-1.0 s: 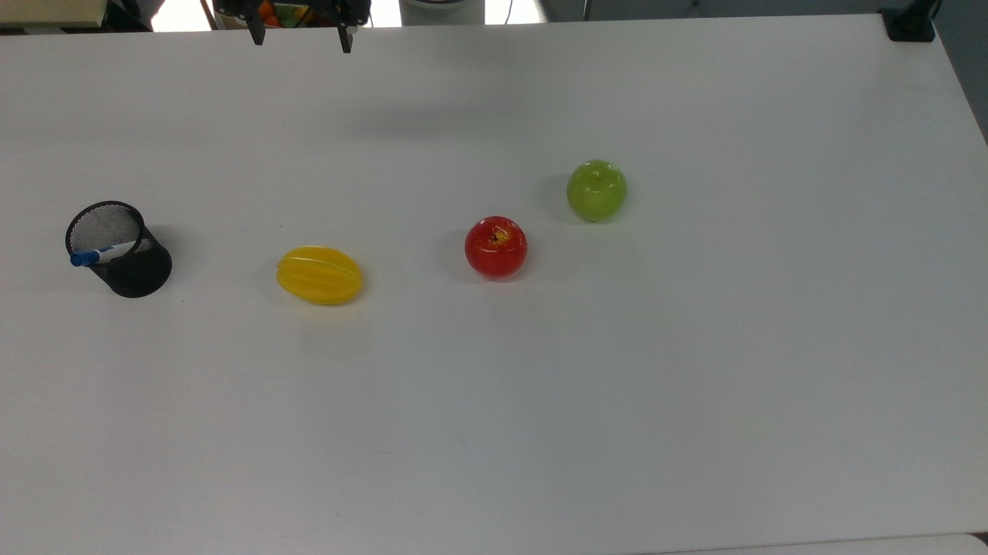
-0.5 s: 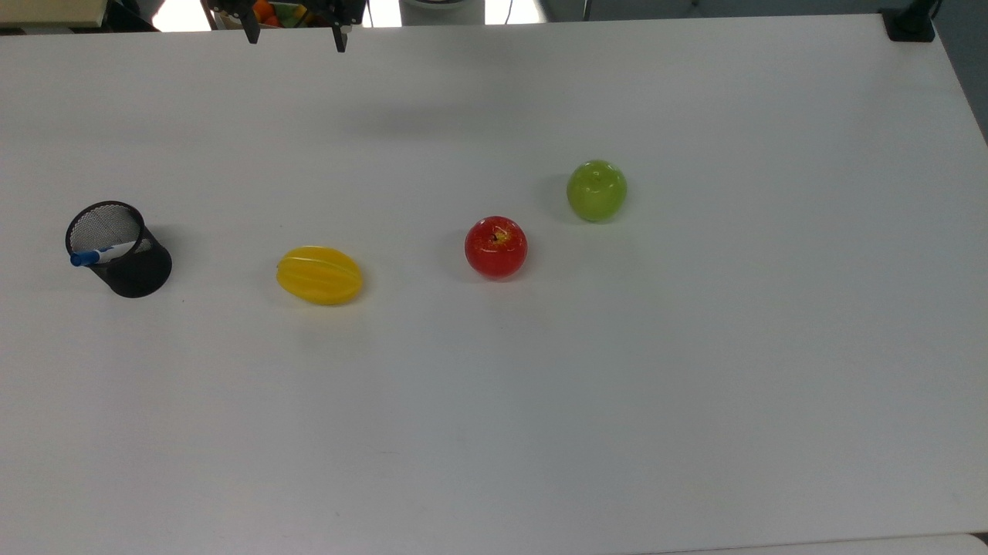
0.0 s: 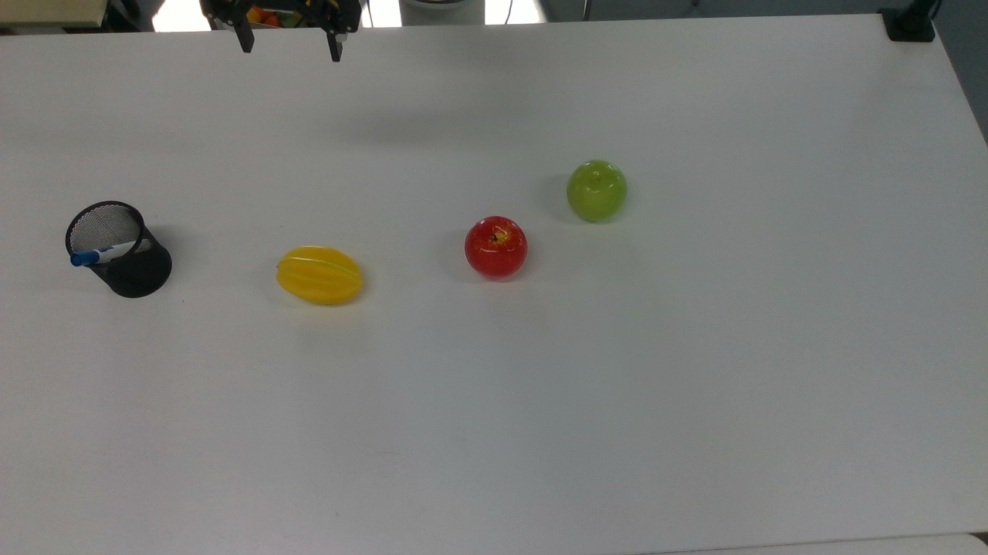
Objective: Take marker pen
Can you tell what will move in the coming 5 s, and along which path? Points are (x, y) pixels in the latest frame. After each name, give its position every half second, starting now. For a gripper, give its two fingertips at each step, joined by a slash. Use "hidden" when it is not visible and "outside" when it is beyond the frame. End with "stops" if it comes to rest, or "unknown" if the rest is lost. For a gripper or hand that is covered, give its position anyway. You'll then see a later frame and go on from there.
white marker with blue cap: (111, 253) (111, 253) (111, 253) (111, 253) (111, 253) (111, 253) (105, 252) (100, 251) (79, 250) (43, 226) (53, 180)
gripper: (254, 52)/(334, 59) (228, 62)/(307, 72) (122, 97)/(201, 117) (52, 147)/(124, 175) (25, 198)/(89, 229) (36, 228)/(88, 258) (53, 252)/(79, 267) (55, 260)/(66, 267) (40, 259)/(51, 266) outside outside/(2, 173)

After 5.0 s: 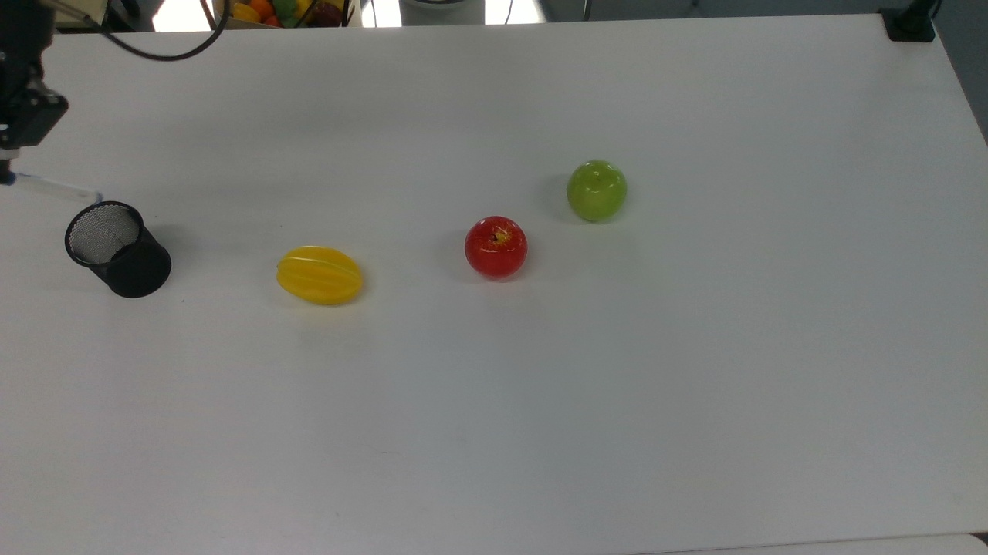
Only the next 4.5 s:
white marker with blue cap: (45, 185) (150, 121) (254, 110) (324, 129) (378, 151) (402, 174) (411, 189) stops
gripper: outside (99, 123)/(113, 128) (219, 130)/(233, 133) (314, 158)/(328, 159) (357, 193)/(370, 194) (395, 222)/(407, 223) (399, 234)/(411, 236) (384, 236)/(424, 240) (354, 225)/(421, 236) (289, 121)/(362, 138)

